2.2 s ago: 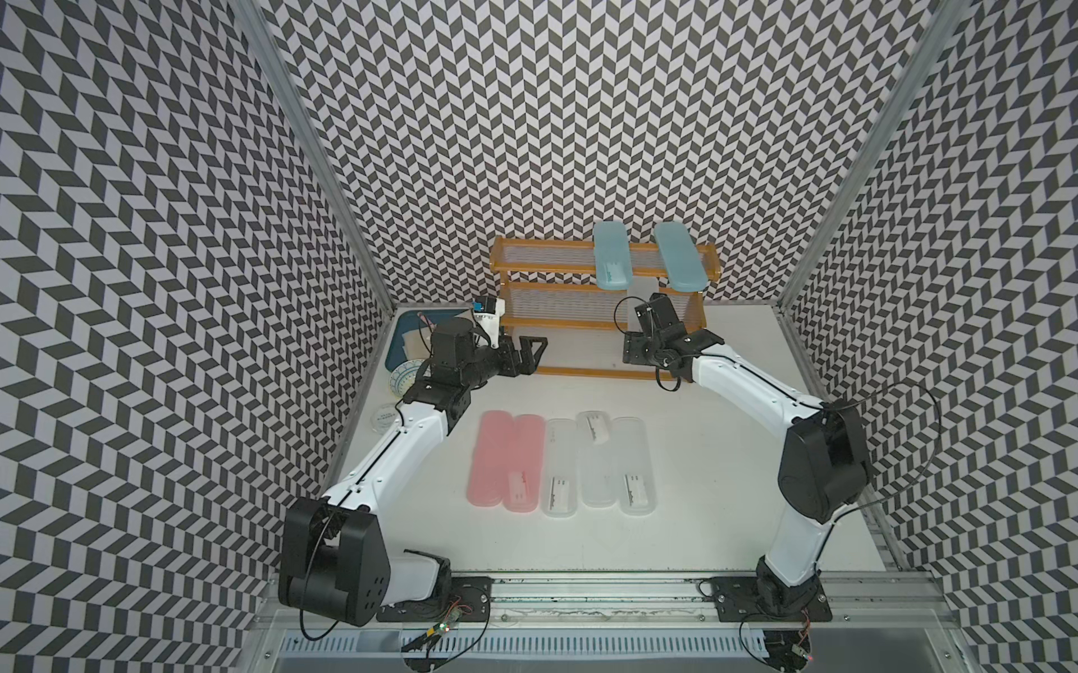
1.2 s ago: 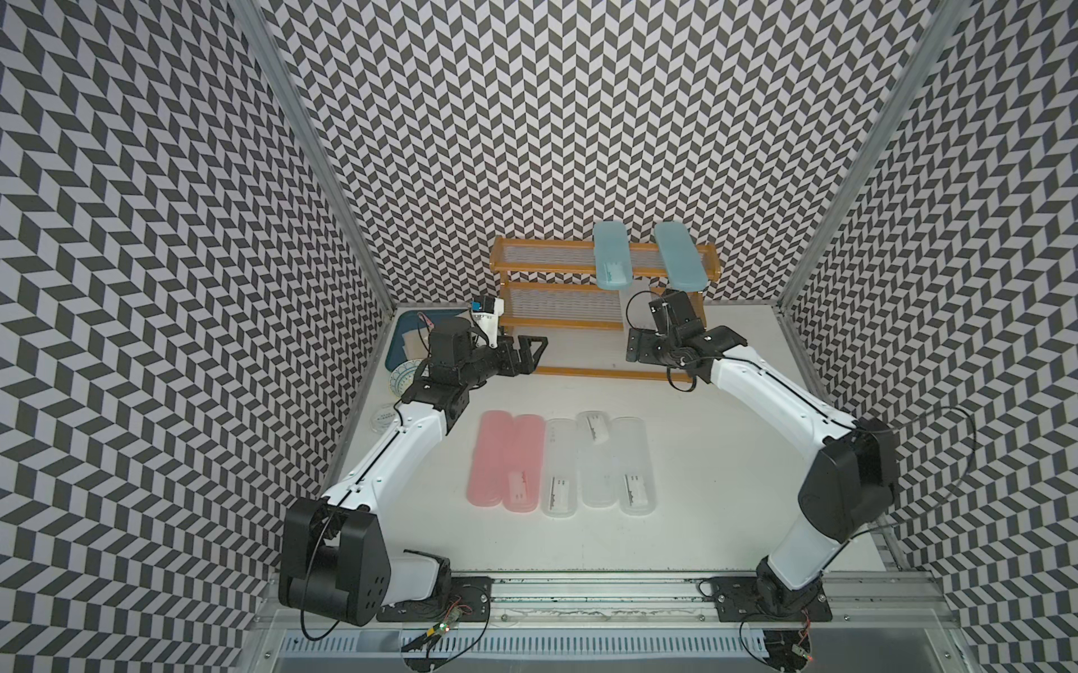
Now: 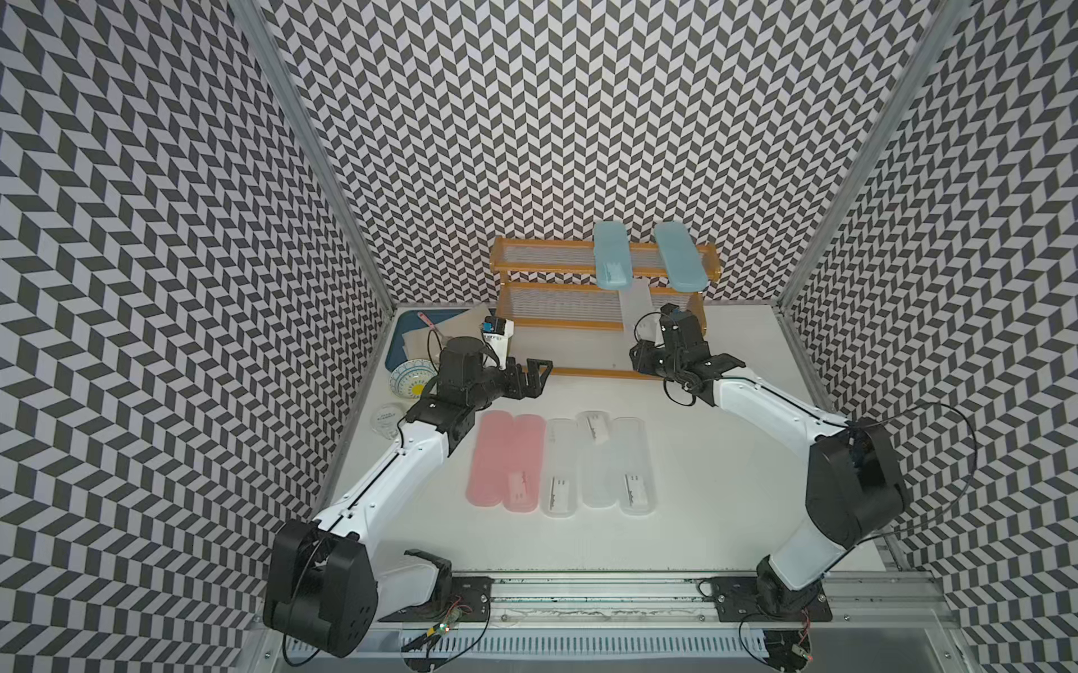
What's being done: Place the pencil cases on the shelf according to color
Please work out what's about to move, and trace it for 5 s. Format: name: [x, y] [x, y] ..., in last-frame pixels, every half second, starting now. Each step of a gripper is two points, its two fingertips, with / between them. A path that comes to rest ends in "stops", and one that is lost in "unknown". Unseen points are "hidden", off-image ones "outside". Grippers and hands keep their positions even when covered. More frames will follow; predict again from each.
clear pencil case: [633, 464] [633, 464] [633, 464] [634, 464] [639, 463] [640, 463] [641, 457] [634, 425] [603, 371] [573, 316] [563, 311]
robot's left gripper: [516, 360]/[552, 365] [518, 363]/[554, 367] [522, 365]/[558, 370] [521, 365]/[558, 370] [522, 366]/[558, 371] [522, 366]/[558, 371] [516, 363]/[553, 368] [478, 337]/[517, 336] stops
robot's right gripper: [632, 351]/[647, 354] [640, 381]/[672, 387] [635, 477]/[669, 479] [615, 482]/[651, 482] [632, 481]/[673, 482] [633, 502]/[675, 497] [638, 501]/[670, 498] [628, 466]/[661, 465] [566, 409]/[598, 407] [558, 354]/[589, 358] [549, 333]/[578, 337]

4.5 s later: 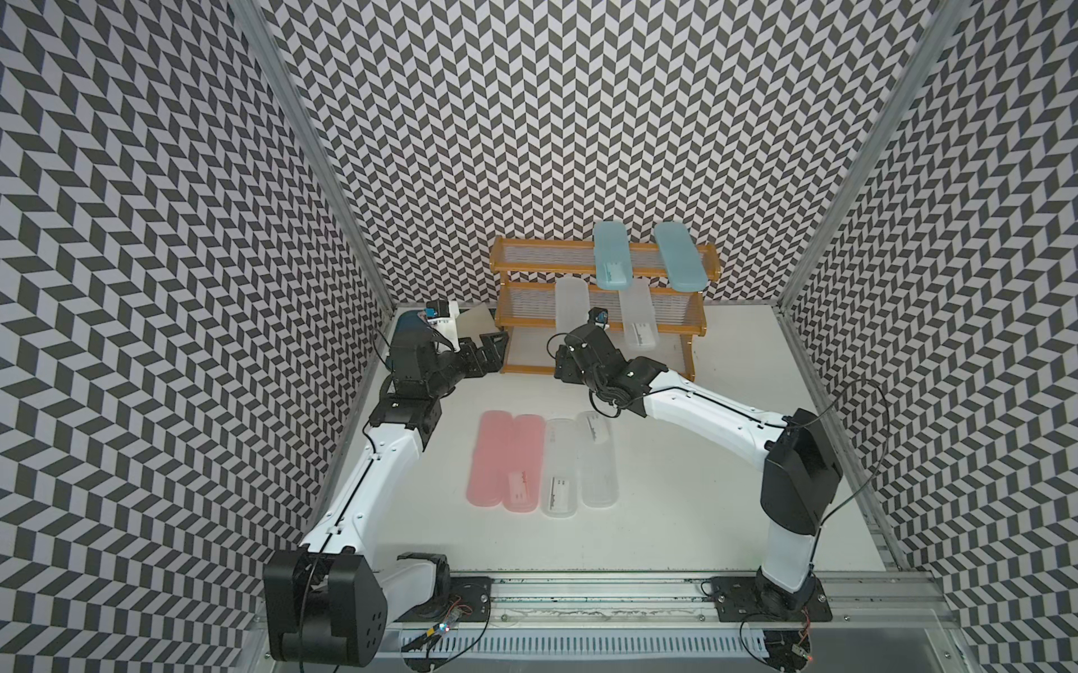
clear pencil case: [596, 459] [596, 459] [596, 459] [596, 459] [596, 459] [596, 459] [597, 459] [599, 458] [603, 459] [612, 461] [621, 463]
robot's left gripper: [471, 339]/[507, 335] [477, 341]/[511, 337] [483, 342]/[515, 339] [488, 347]/[519, 343] [494, 346]/[527, 345] [498, 359]/[536, 363] [496, 368]/[535, 371] stops
robot's right gripper: [558, 354]/[589, 358] [549, 333]/[578, 337] [542, 322]/[577, 328] [538, 325]/[576, 332] [552, 362]/[593, 365] [615, 460]/[655, 461] [603, 483]/[642, 483] [577, 484]/[618, 480] [596, 485]/[637, 483] [592, 492]/[633, 486] [605, 491]/[637, 489]

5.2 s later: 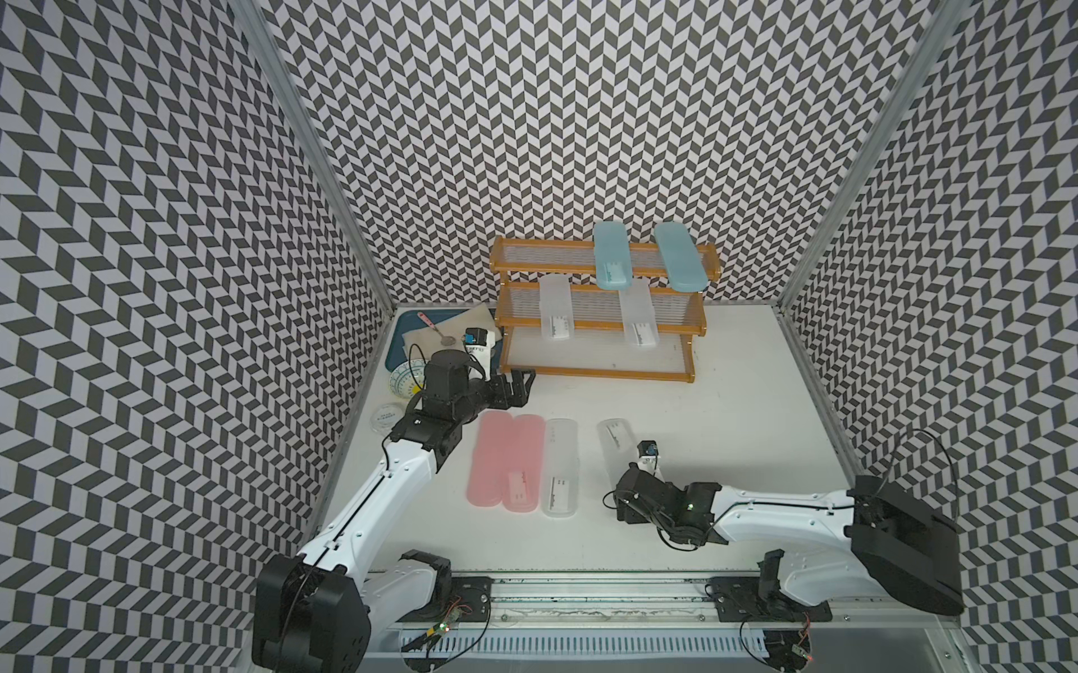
clear pencil case: [625, 464] [606, 461] [608, 462] [627, 458] [647, 454] [647, 454] [647, 454] [650, 456] [668, 405] [675, 358] [677, 322]
robot's left gripper: [496, 371]/[534, 373] [496, 370]/[534, 372] [496, 370]/[534, 372] [496, 369]/[534, 372] [497, 369]/[534, 372] [497, 369]/[535, 372] [497, 369]/[535, 372] [497, 369]/[535, 372] [498, 369]/[535, 372] [509, 329]/[546, 331] [513, 339]/[548, 341]
robot's right gripper: [616, 495]/[647, 493] [619, 470]/[647, 470] [591, 472]/[632, 471] [595, 482]/[633, 480] [634, 475]/[676, 476] [641, 496]/[684, 496] [636, 491]/[677, 490] [639, 488]/[672, 489] [652, 460]/[686, 463] [667, 386]/[701, 390] [663, 356]/[695, 360]

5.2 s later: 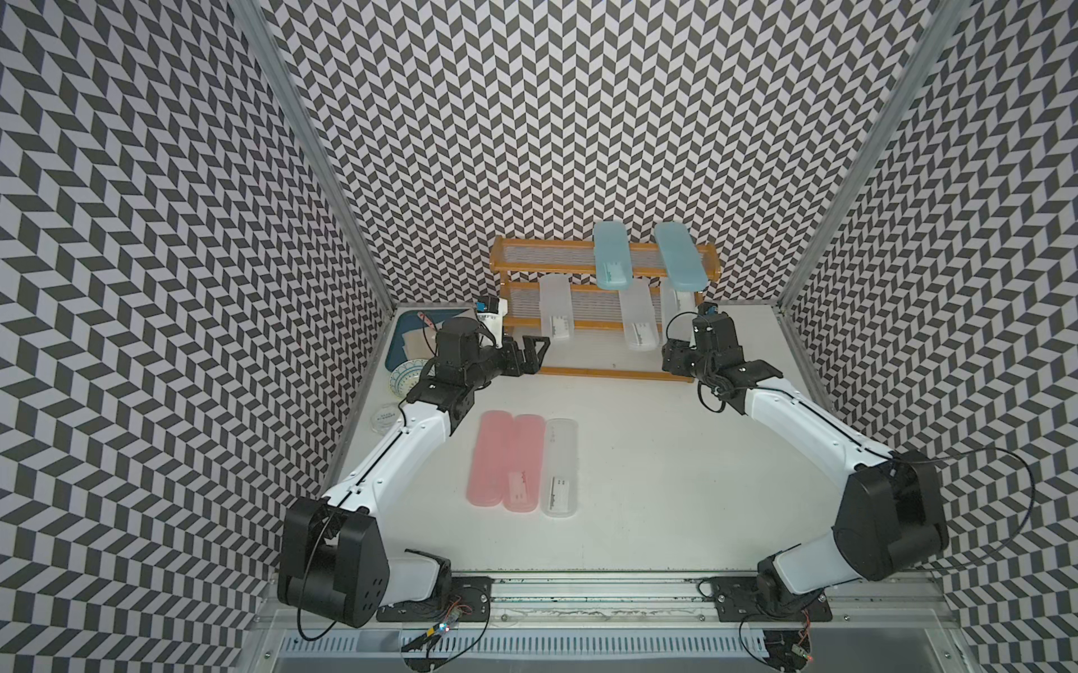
clear pencil case: [561, 468] [561, 468] [561, 468] [561, 468] [561, 468] [561, 468] [562, 468] [569, 469] [576, 467] [595, 463] [594, 461]
robot's left gripper: [514, 340]/[549, 341] [515, 340]/[550, 341] [517, 342]/[551, 343] [517, 345]/[551, 346] [520, 380]/[555, 379] [532, 440]/[568, 437] [531, 469]/[568, 466] [552, 478]/[590, 478] [558, 476]/[596, 477] [573, 451]/[612, 453] [501, 413]/[541, 406]
robot's right gripper: [666, 349]/[697, 352] [665, 339]/[695, 343] [658, 330]/[694, 335] [662, 333]/[702, 341] [664, 387]/[702, 396] [642, 458]/[677, 465] [638, 473]/[672, 479] [638, 473]/[673, 477] [643, 474]/[678, 478] [635, 487]/[666, 485] [599, 500]/[634, 485]

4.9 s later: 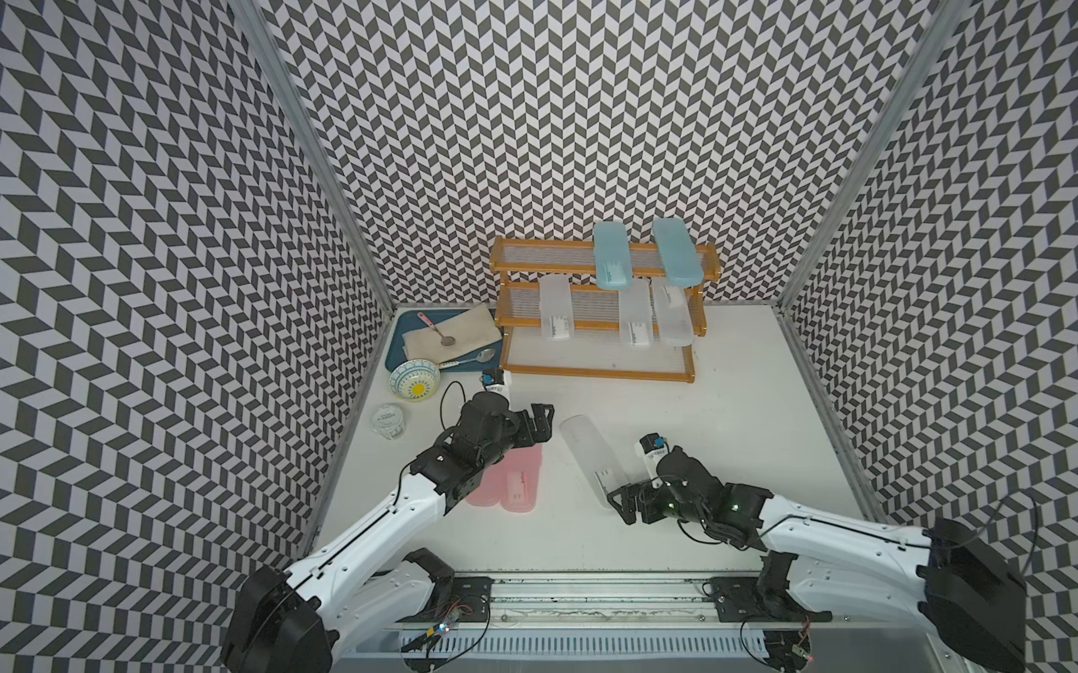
clear pencil case: [595, 461] [593, 459] [593, 459] [601, 459] [608, 424] [597, 368] [590, 325] [588, 311] stops
robot's left gripper: [513, 414]/[552, 409] [483, 399]/[523, 393] [482, 399]/[521, 393] [481, 398]/[519, 392] [478, 394]/[516, 387] [483, 390]/[518, 384] [485, 389]/[518, 382] [488, 388]/[518, 381] [490, 388]/[520, 382] [488, 389]/[519, 382] [490, 401]/[526, 395]
robot's right gripper: [608, 499]/[642, 487] [594, 499]/[631, 482] [596, 502]/[632, 486] [602, 498]/[633, 487] [606, 469]/[639, 463] [594, 410]/[629, 408] [581, 360]/[614, 361] [580, 343]/[611, 344] [573, 333]/[605, 335] [567, 346]/[607, 350] [579, 384]/[621, 386]

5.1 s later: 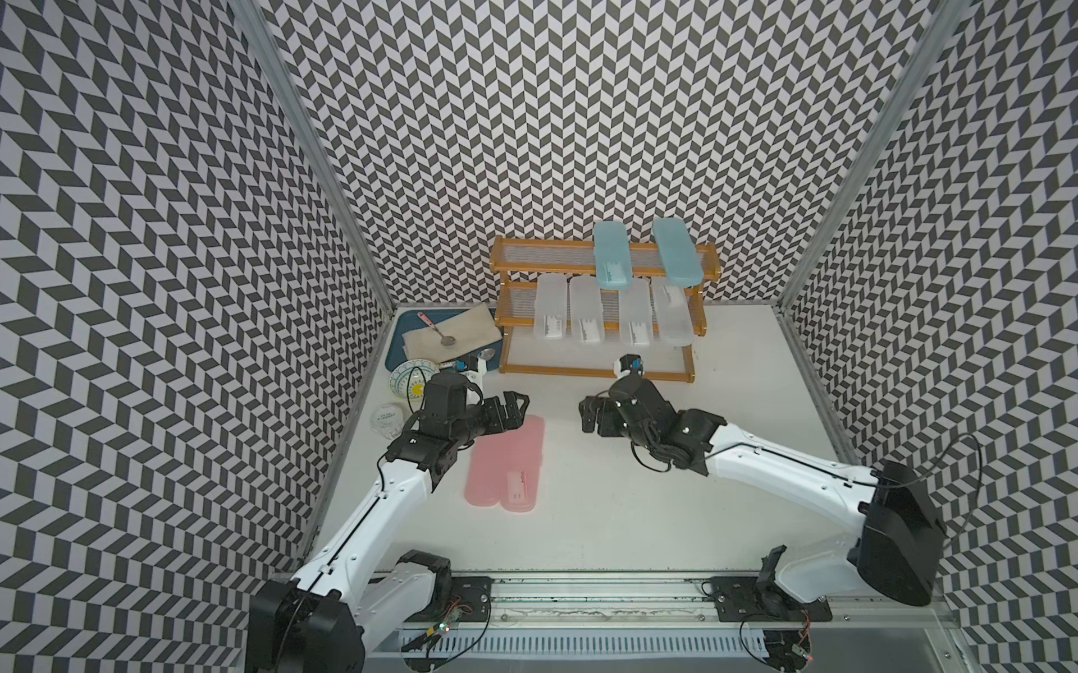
pink pencil case: [524, 463] [524, 463] [552, 456] [565, 449] [573, 444] [571, 444] [576, 441] [607, 438] [635, 407] [637, 383] [638, 358]
robot's left gripper: [490, 406]/[527, 399] [504, 466]/[542, 457] [539, 467]/[577, 463] [551, 453]/[592, 449] [491, 457]/[530, 445] [480, 460]/[518, 446] [487, 460]/[524, 446] [486, 453]/[523, 439] [487, 451]/[524, 437] [481, 448]/[518, 433] [469, 447]/[506, 429]
robot's right gripper: [580, 406]/[622, 406] [604, 483]/[644, 479] [617, 480]/[658, 477] [622, 476]/[662, 467] [580, 469]/[615, 445] [576, 478]/[607, 452] [588, 478]/[615, 461] [618, 473]/[647, 463] [642, 446]/[673, 443] [642, 410]/[672, 411] [640, 397]/[667, 400]

